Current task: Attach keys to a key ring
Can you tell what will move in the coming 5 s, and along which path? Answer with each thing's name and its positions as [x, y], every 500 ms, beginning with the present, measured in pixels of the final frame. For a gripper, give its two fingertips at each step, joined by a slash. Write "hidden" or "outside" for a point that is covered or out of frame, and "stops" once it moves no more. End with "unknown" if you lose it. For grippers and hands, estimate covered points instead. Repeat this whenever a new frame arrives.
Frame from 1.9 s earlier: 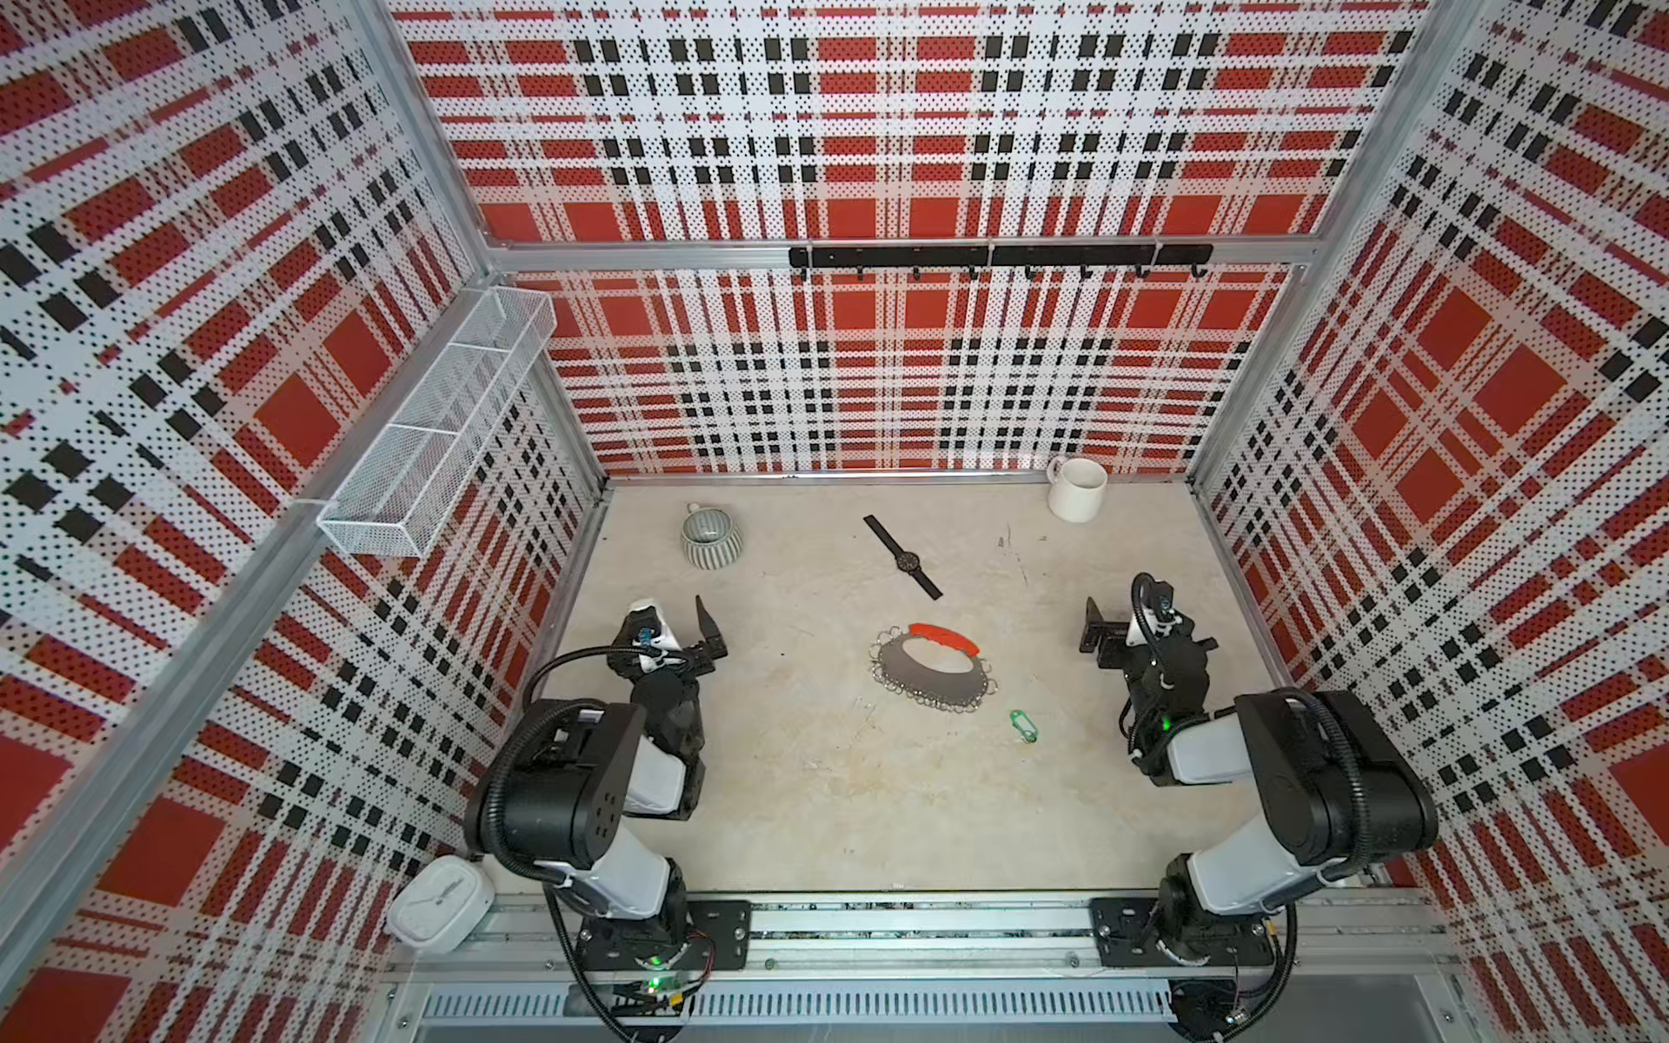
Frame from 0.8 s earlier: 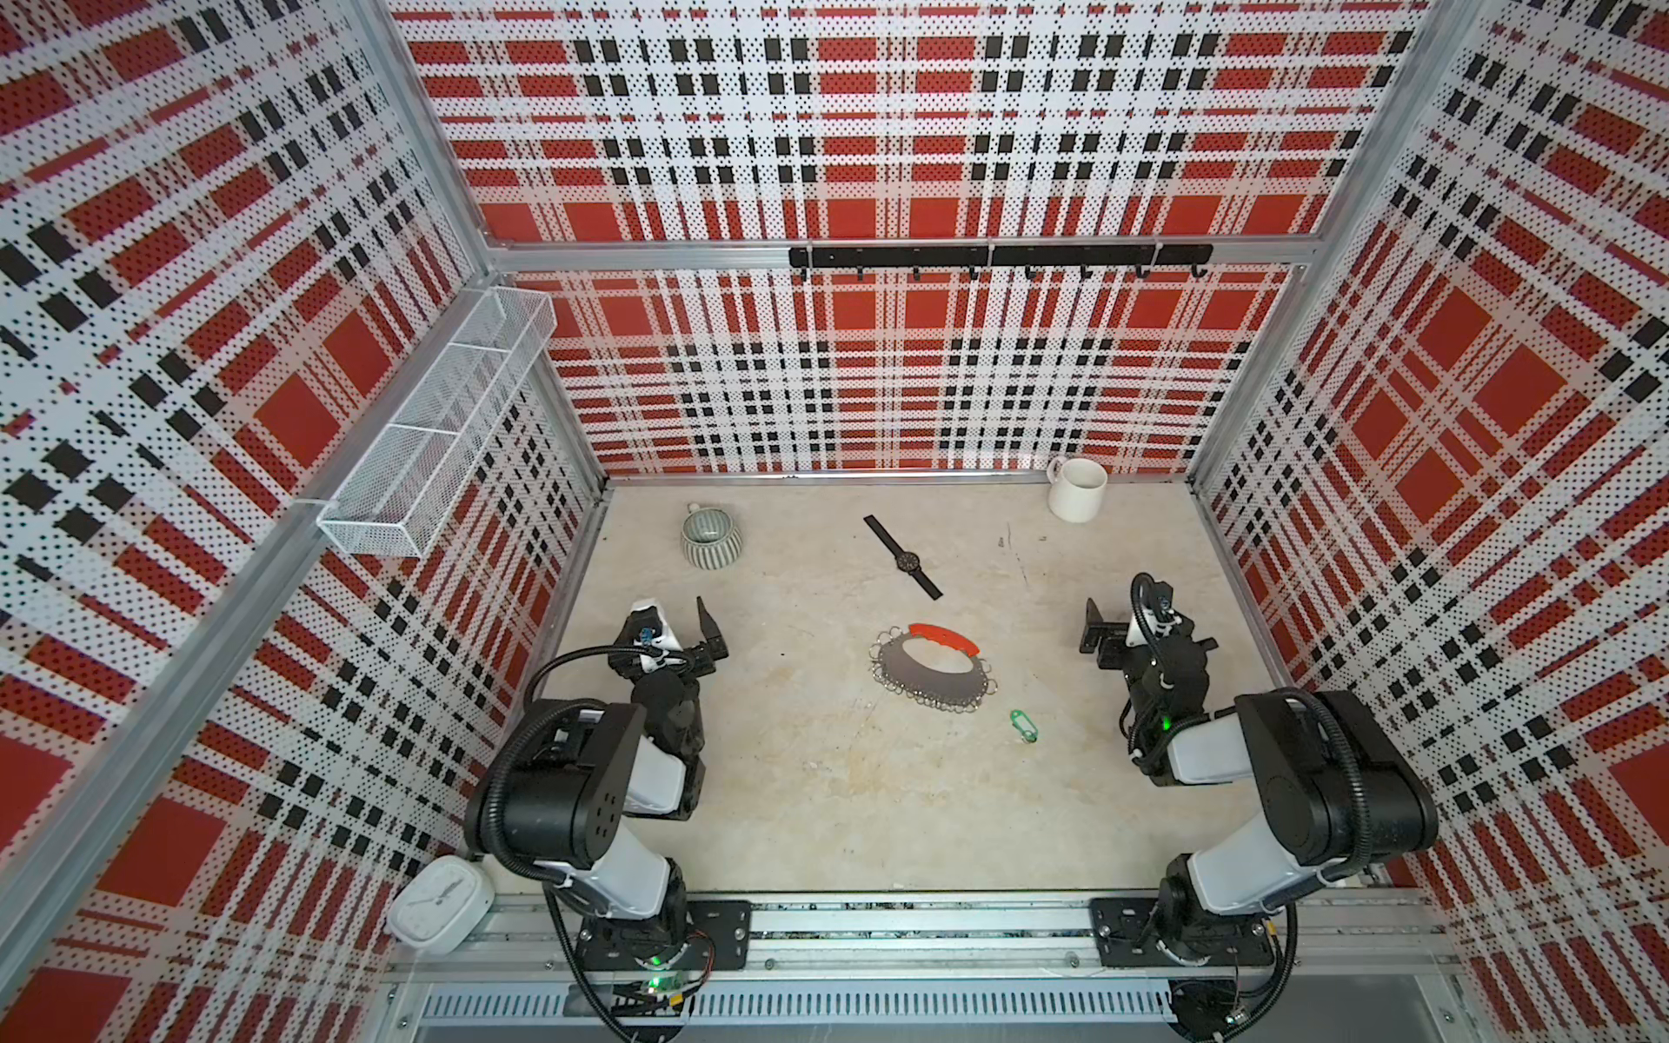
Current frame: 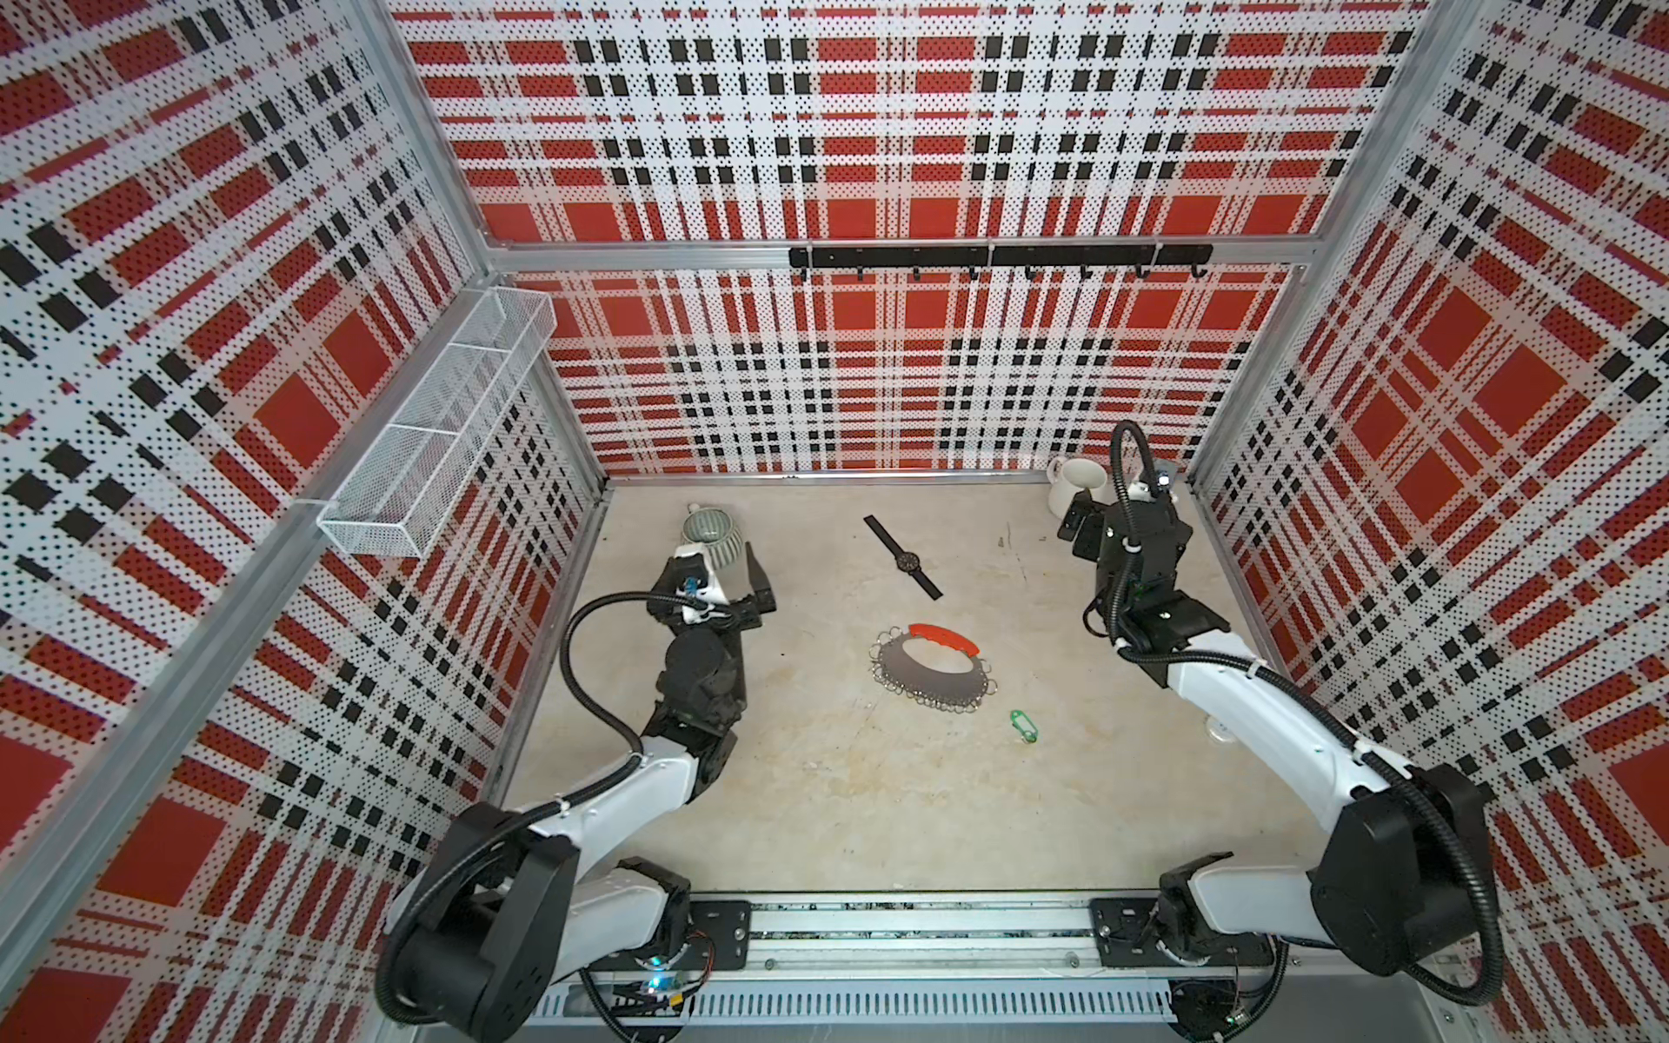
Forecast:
grey key ring plate with red handle: [931, 668] [931, 668] [931, 668] [931, 668] [931, 668] [931, 668] [931, 668] [930, 658] [926, 630] [984, 570] [908, 576]
robot's left gripper: [673, 562]/[745, 549] [686, 576]/[746, 553] [734, 606]/[789, 580] [728, 614]/[782, 587] [785, 640]/[831, 630] [814, 617]/[858, 611] [824, 614]/[866, 609] [828, 609]/[870, 605] [824, 583]/[868, 578] [784, 548]/[825, 541] [824, 546]/[864, 552]
robot's right gripper: [1090, 492]/[1160, 515] [1055, 589]/[1111, 612] [1003, 640]/[1030, 651] [980, 638]/[998, 642] [989, 672]/[1005, 677] [992, 680]/[1005, 684] [992, 688]/[1000, 690] [993, 681]/[994, 681] [988, 619]/[989, 619] [976, 544]/[977, 544] [941, 532]/[942, 532]

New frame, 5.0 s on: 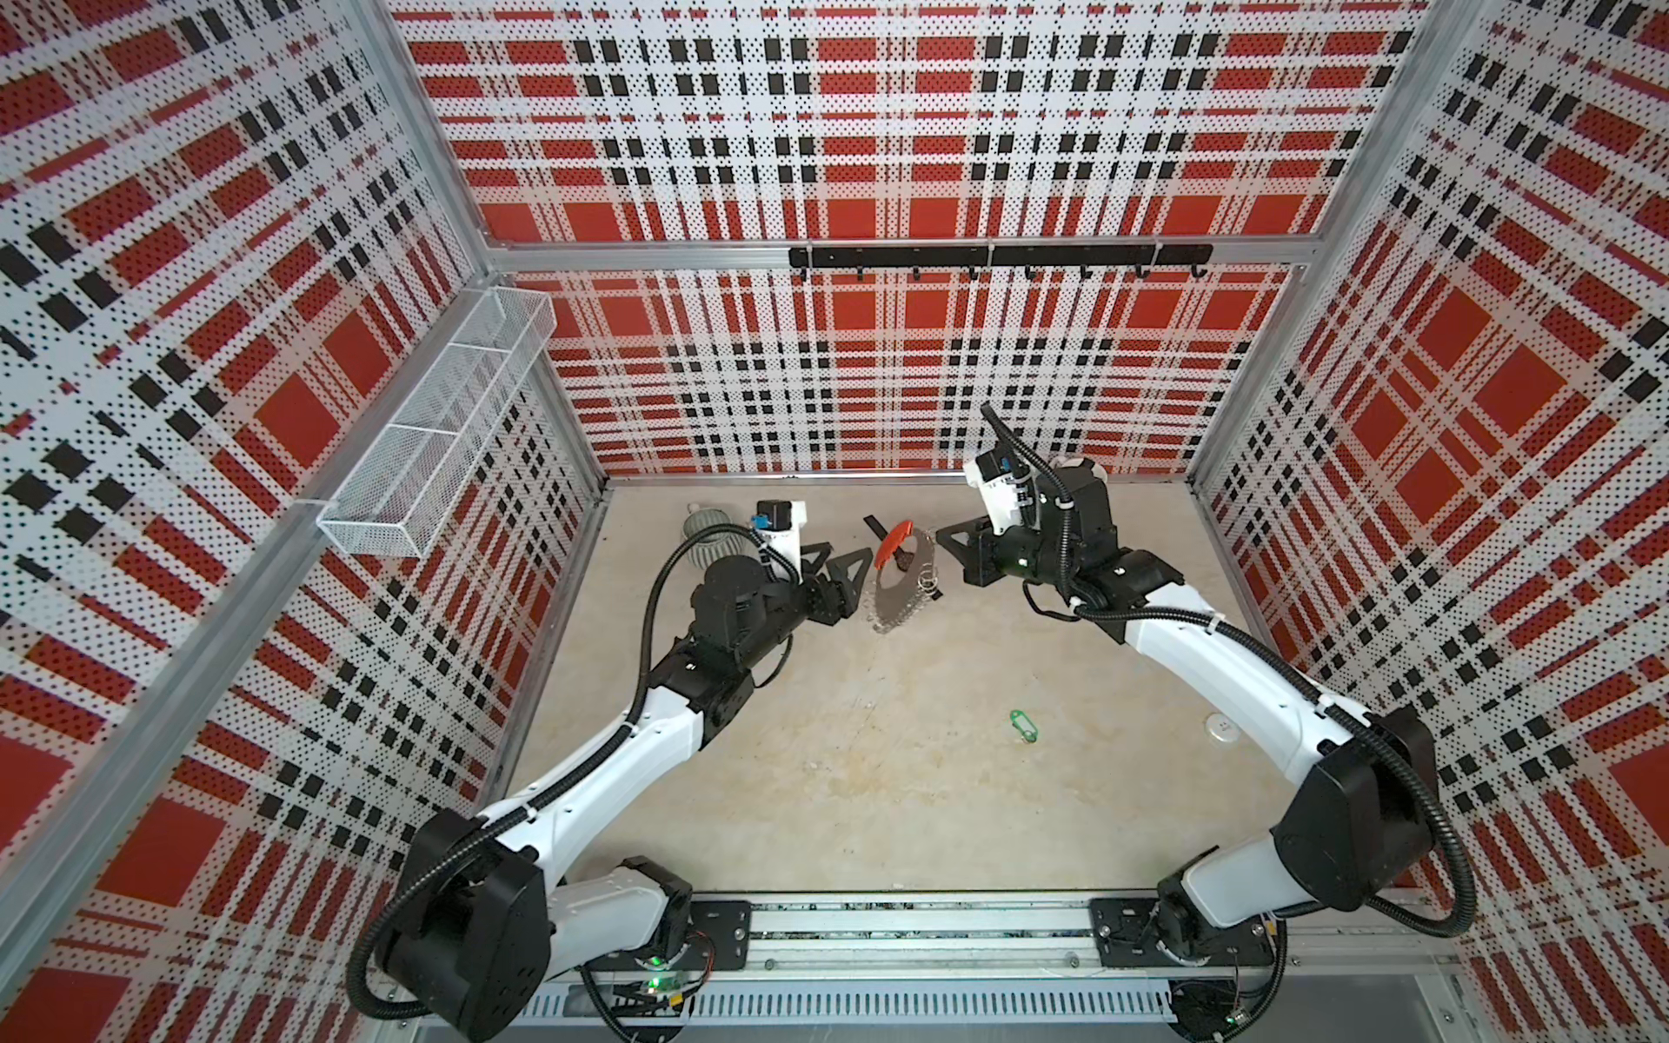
grey key ring plate with red handle: [902, 576] [927, 584] [952, 592] [937, 595] [913, 604] [923, 597] [934, 595] [902, 592] [895, 590] [897, 578] [899, 574]
robot's left gripper: [831, 547]/[870, 554] [876, 546]/[909, 562] [879, 519]/[908, 537] [895, 538]/[920, 555] [908, 545]/[926, 559] [920, 550]/[924, 553] [918, 544]/[919, 544] [910, 539]/[911, 540] stops

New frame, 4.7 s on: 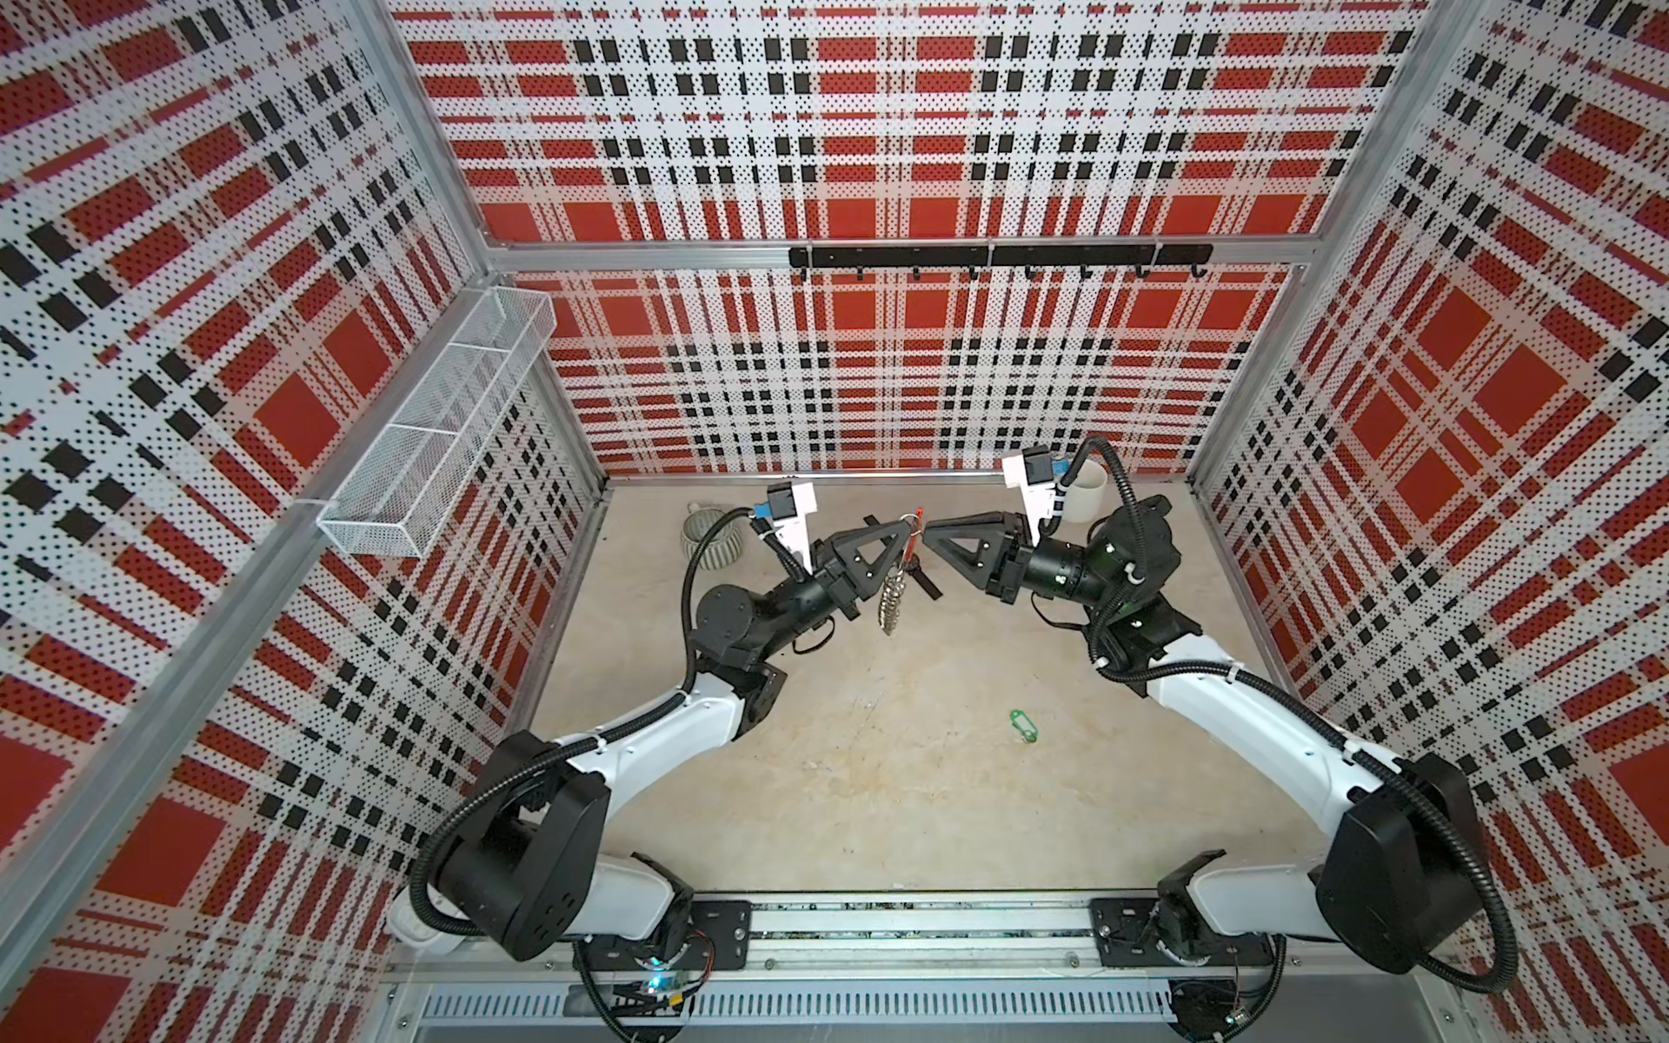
grey key ring plate with red handle: [900, 571] [898, 576] [901, 579] [912, 581] [914, 580] [904, 580] [913, 579] [927, 594] [935, 605] [919, 604] [902, 602]
robot's left gripper: [907, 526]/[908, 526] [912, 528]/[912, 529] [912, 528]/[913, 528] [880, 520]/[886, 528] [859, 520]/[866, 526] [902, 522]/[911, 531] [911, 526]/[913, 528] [921, 539]/[922, 540] [934, 562]/[935, 563] [922, 553]/[922, 554] [920, 555]/[921, 556]

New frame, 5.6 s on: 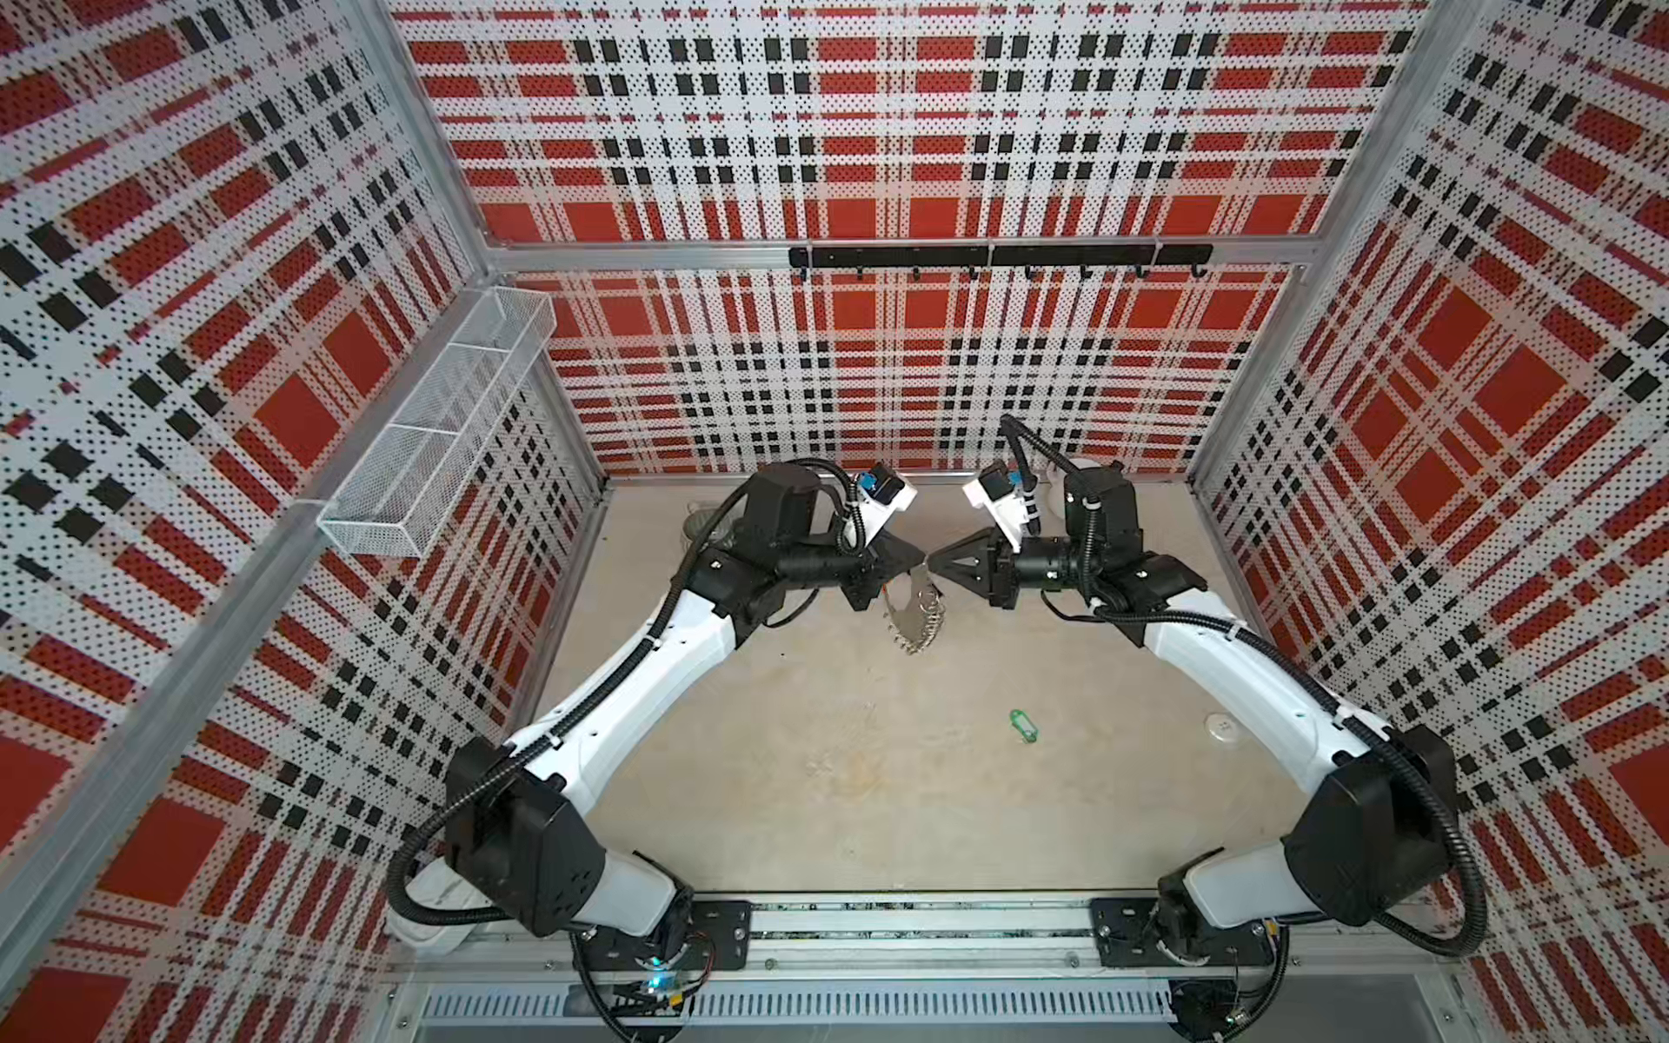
robot's left gripper: [922, 556]/[923, 557] [921, 556]/[922, 557] [921, 556]/[922, 557] [923, 557]/[924, 558] [920, 557]/[920, 558] [919, 560]/[920, 560] [919, 561]/[920, 562] [919, 561]/[920, 562] [918, 562]/[919, 562] [917, 562]/[918, 563] [888, 536]/[906, 554]

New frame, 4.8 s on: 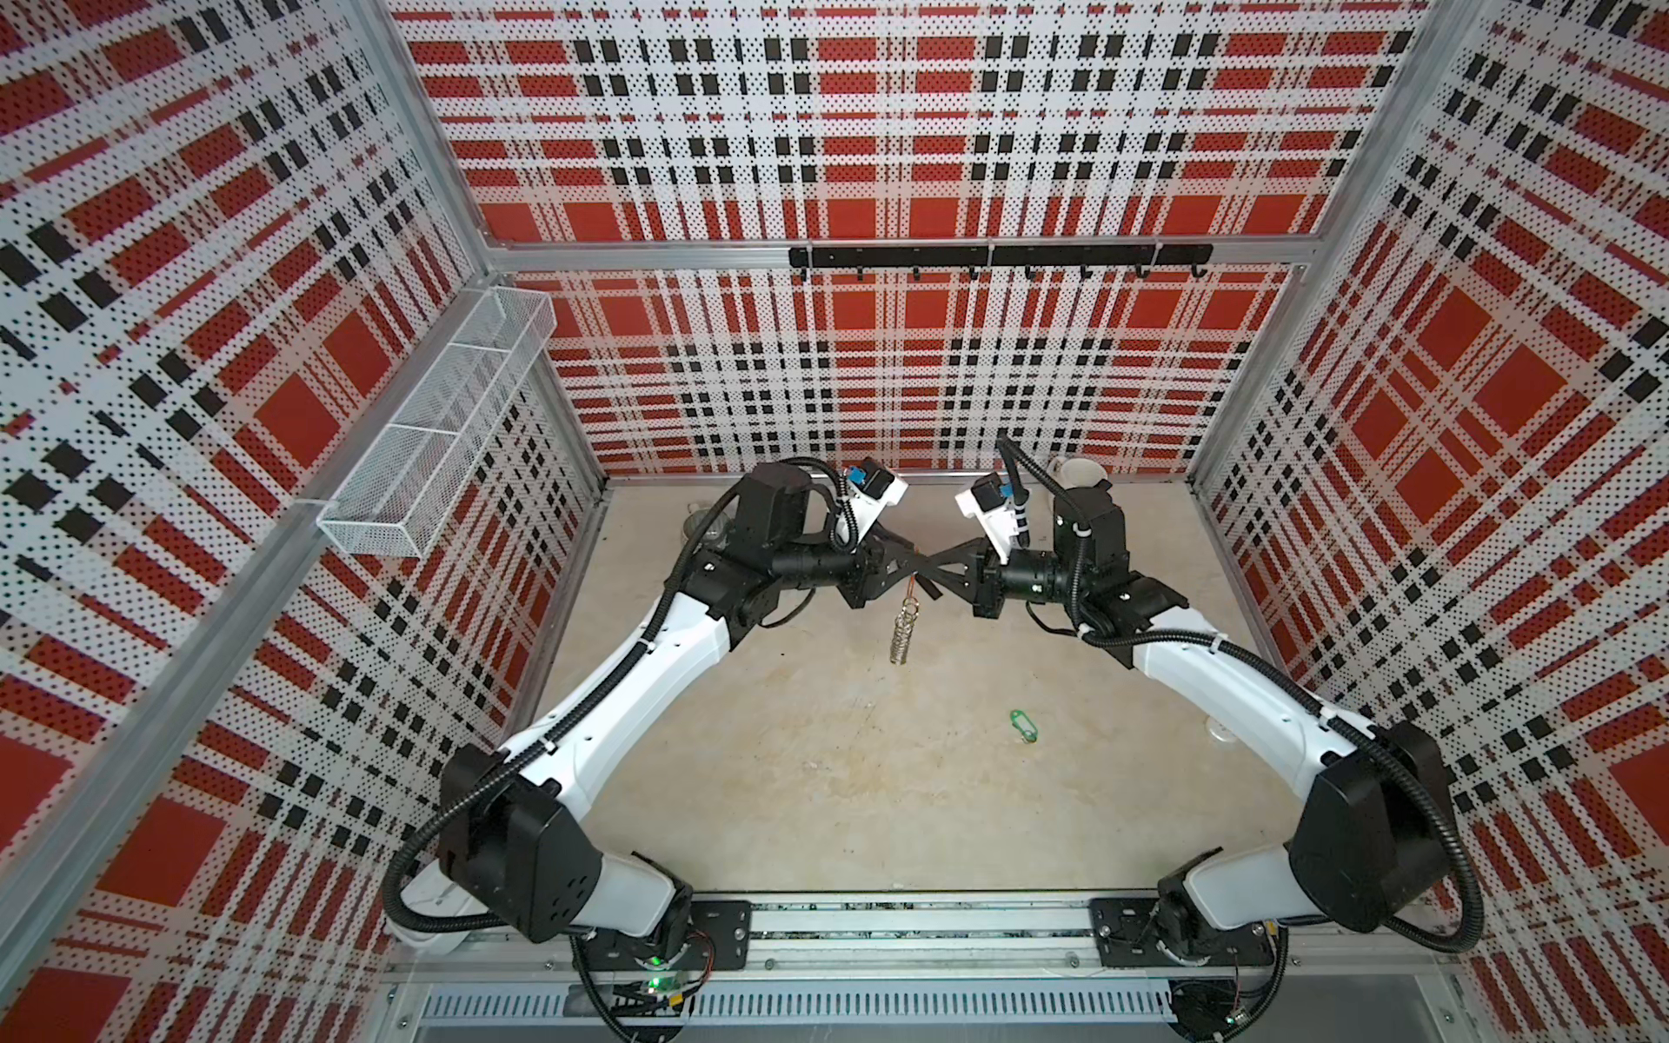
grey key ring plate with red handle: [907, 613] [915, 596] [923, 580] [914, 572] [912, 576] [902, 585] [902, 599] [902, 603] [912, 599] [897, 592] [910, 560]
robot's left gripper: [913, 549]/[925, 562] [860, 519]/[879, 536] [894, 514]/[905, 528] [911, 516]/[920, 528] [918, 520]/[918, 521] [919, 518]/[919, 518] [914, 550]/[914, 551] [918, 551]/[919, 552] [915, 552]/[916, 553] [848, 516]/[865, 528] [880, 523]/[896, 538]
robot's right gripper: [919, 567]/[919, 566] [928, 540]/[928, 539] [930, 519]/[931, 518] [927, 523]/[927, 522] [924, 527]/[924, 526] [936, 527]/[943, 516] [924, 552]/[930, 541] [918, 557]/[921, 550] [917, 552]/[917, 552] [915, 547]/[915, 546] [924, 516]/[924, 516]

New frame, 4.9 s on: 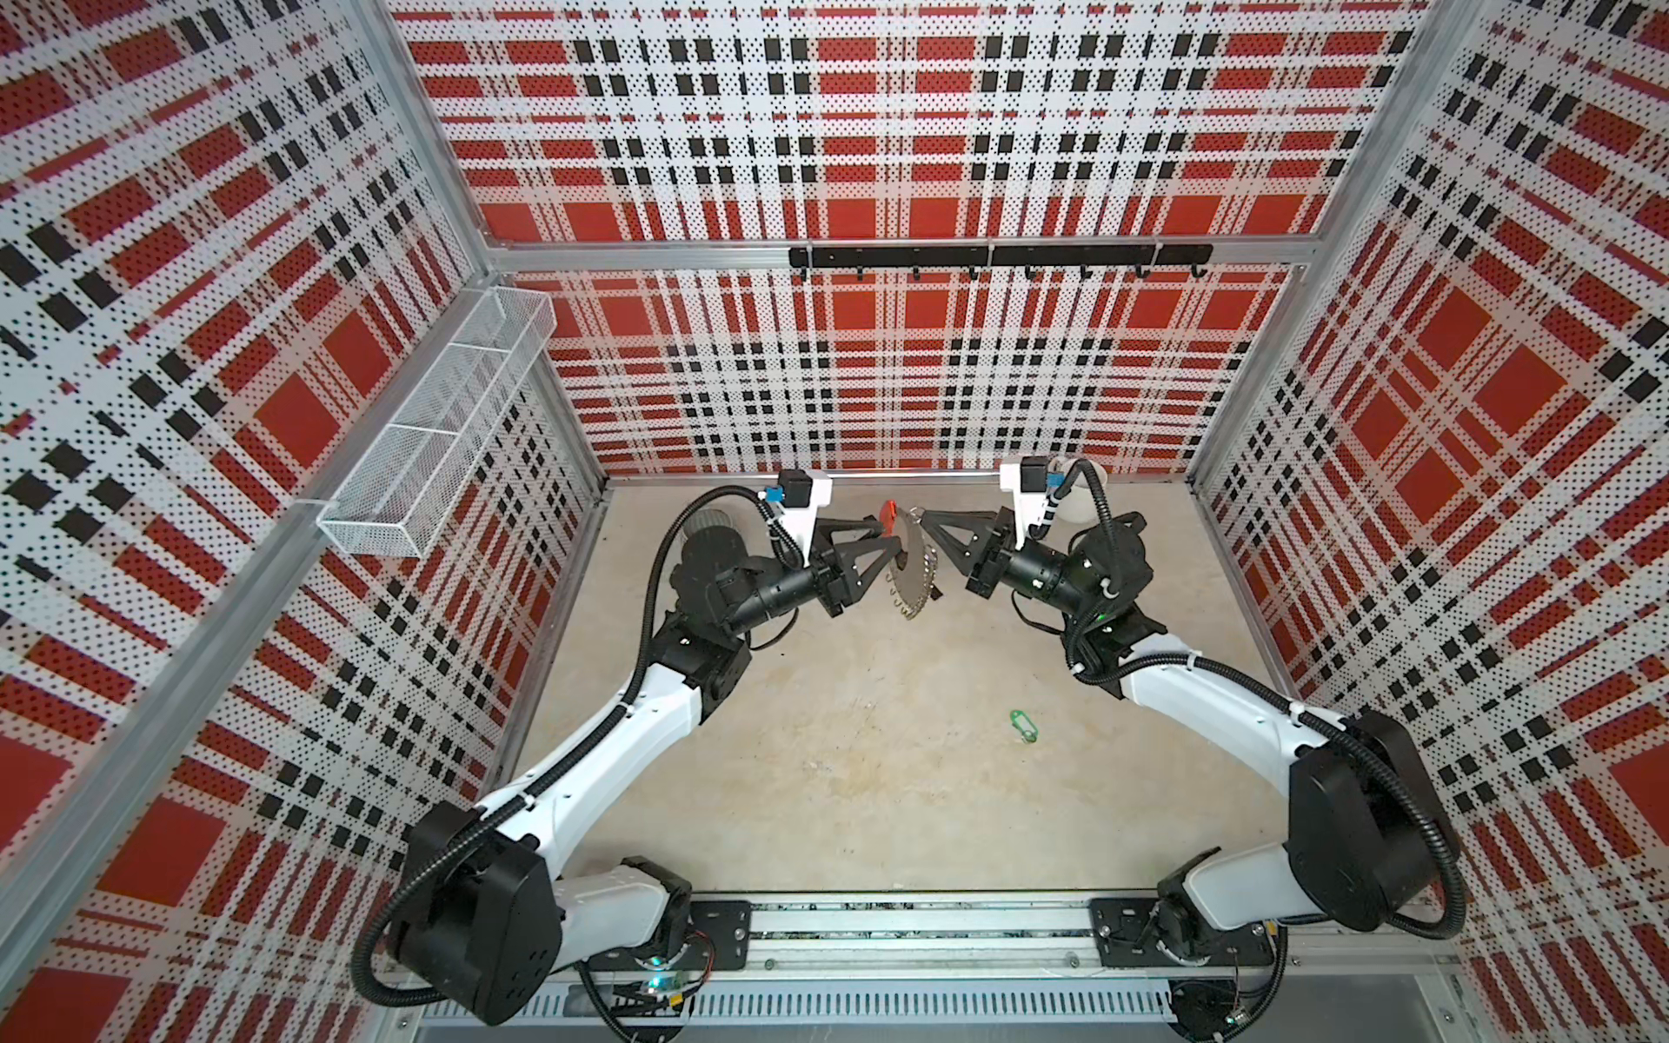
grey key ring plate with red handle: [910, 561] [910, 559] [912, 570] [906, 580] [909, 584] [904, 612] [903, 631] [890, 631] stops
key with green tag: [1022, 725] [1022, 725] [1022, 725] [1022, 725] [1022, 725] [1022, 725] [1019, 720] [1004, 696] [996, 683] stops
robot's left gripper: [880, 525]/[896, 541] [880, 517]/[897, 536] [891, 517]/[901, 530] [900, 524]/[904, 531] [900, 527]/[901, 528] [897, 573]/[898, 574] [904, 591]/[905, 592] [897, 589]/[897, 589] [879, 589]/[880, 589] stops
robot's right gripper: [922, 518]/[923, 518] [922, 520]/[923, 519] [916, 526]/[916, 526] [914, 530]/[914, 529] [913, 531]/[914, 528] [997, 623]/[1023, 621] [1015, 729]/[1047, 735] [997, 719]/[1024, 727] [988, 648]/[1002, 651] [988, 688]/[1001, 687] [994, 696]/[1006, 694]

